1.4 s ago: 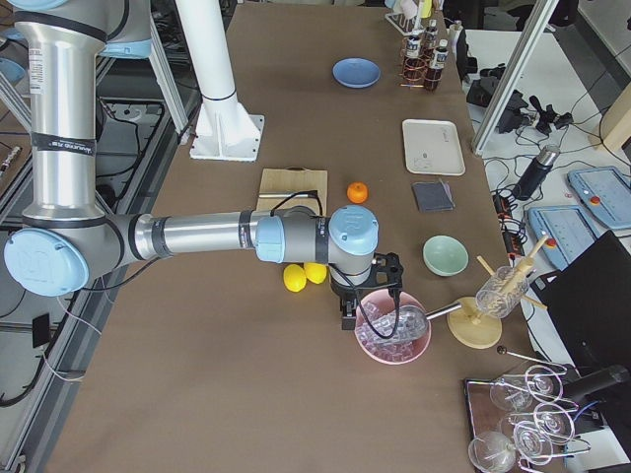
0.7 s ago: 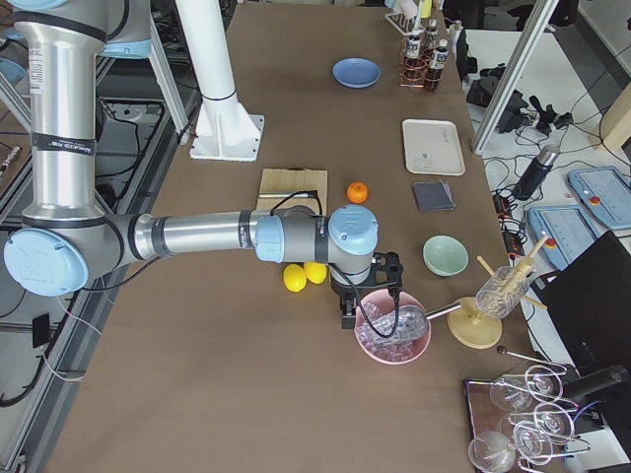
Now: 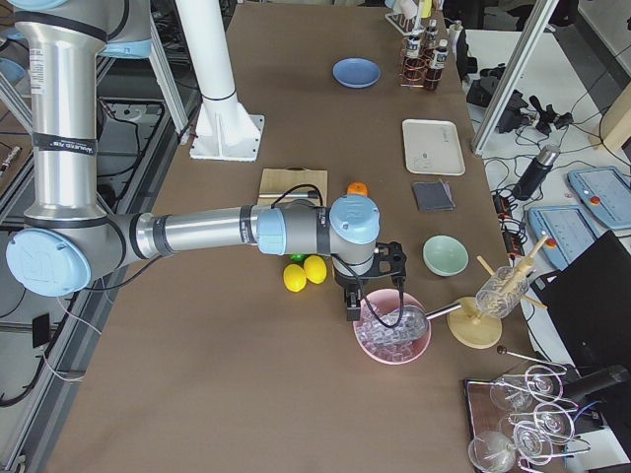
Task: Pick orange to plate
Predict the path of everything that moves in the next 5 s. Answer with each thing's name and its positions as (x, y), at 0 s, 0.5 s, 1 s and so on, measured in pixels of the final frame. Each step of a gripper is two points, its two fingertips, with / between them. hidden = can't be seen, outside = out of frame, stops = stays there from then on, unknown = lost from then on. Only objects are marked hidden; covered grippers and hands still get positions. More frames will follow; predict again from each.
robot's left gripper: outside outside outside outside outside outside outside outside outside/(354, 1) (359, 0)/(355, 7) (361, 28)/(360, 34)

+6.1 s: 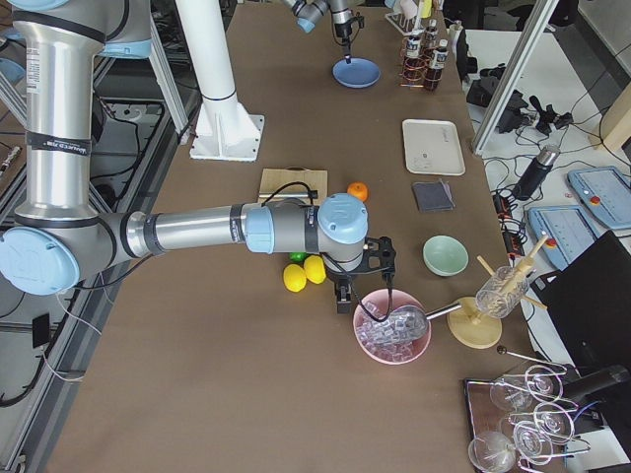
blue plate: (356, 72) (356, 72) (354, 69) (353, 66) (352, 75) (353, 89) (353, 101) hidden hidden hidden (349, 139)
robot's left gripper: (348, 58)/(347, 64) (348, 59)/(347, 65) (348, 64)/(348, 65) (349, 60)/(349, 61) (356, 47)/(357, 47) (356, 66)/(356, 66) (350, 97)/(350, 98) (344, 120)/(344, 120) (342, 124)/(343, 125) (341, 117)/(345, 122) (343, 113)/(348, 119)
robot's right gripper: (341, 271)/(343, 306) (341, 271)/(343, 305) (342, 270)/(344, 305) (343, 268)/(345, 303) (358, 240)/(360, 273) (373, 192)/(373, 219) (373, 168)/(373, 191) (366, 167)/(365, 188) (361, 167)/(359, 188) (359, 173)/(357, 193) (358, 185)/(358, 203)

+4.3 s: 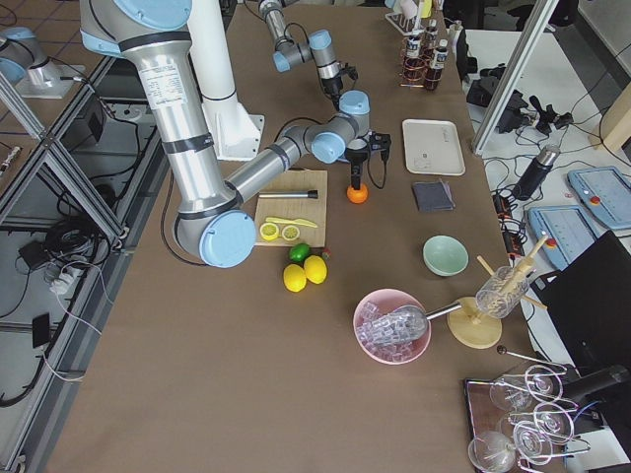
orange: (357, 192) (357, 192) (359, 179) (362, 165) (362, 154) (357, 148) (352, 142) stops
robot's left gripper: (341, 120)/(344, 123) (342, 113)/(347, 119) (344, 112)/(348, 118) (346, 110)/(349, 117) (358, 87)/(358, 95) (366, 65)/(364, 74) (371, 57)/(369, 67) (371, 57)/(370, 66) (369, 36)/(367, 44) outside/(358, 8) outside
robot's right gripper: (358, 170)/(357, 190) (360, 179)/(359, 198) (356, 189)/(356, 207) (358, 177)/(358, 192) (360, 137)/(359, 151) (354, 131)/(353, 143) (351, 137)/(350, 150) (350, 130)/(350, 146) (351, 104)/(348, 121) (358, 126)/(357, 145) (369, 197)/(374, 220)

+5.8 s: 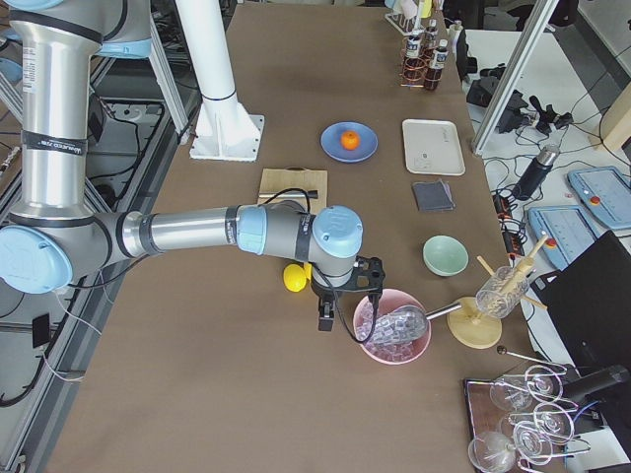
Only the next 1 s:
robot's right gripper: (327, 287)/(325, 322) (319, 299)/(315, 336) (324, 298)/(321, 334)

